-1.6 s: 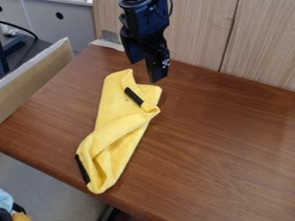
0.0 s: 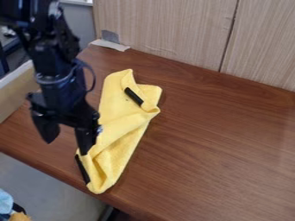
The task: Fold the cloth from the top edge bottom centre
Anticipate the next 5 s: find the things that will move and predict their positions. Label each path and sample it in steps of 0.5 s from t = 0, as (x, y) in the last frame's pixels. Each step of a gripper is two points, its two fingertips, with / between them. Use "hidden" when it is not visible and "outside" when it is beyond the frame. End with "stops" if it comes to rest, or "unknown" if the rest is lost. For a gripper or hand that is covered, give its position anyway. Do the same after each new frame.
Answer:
yellow cloth: (118, 129) (118, 129) (118, 129) (118, 129) (119, 127) (123, 120) (130, 108) (131, 103) (132, 98) stops
black robot gripper: (49, 143)/(83, 155) (48, 155)/(82, 167) (56, 162)/(83, 173) (68, 167)/(83, 173) (77, 163)/(84, 167) (85, 145)/(91, 149) (103, 112)/(108, 116) (112, 102)/(117, 105) (122, 91)/(127, 94) (125, 88)/(131, 91) (120, 83)/(135, 89)

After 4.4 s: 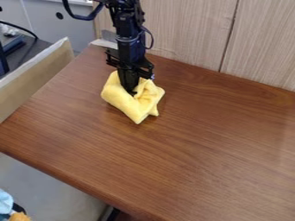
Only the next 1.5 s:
black robot gripper: (126, 89)/(130, 91) (121, 85)/(134, 90) (116, 76)/(140, 84) (112, 64)/(137, 73)

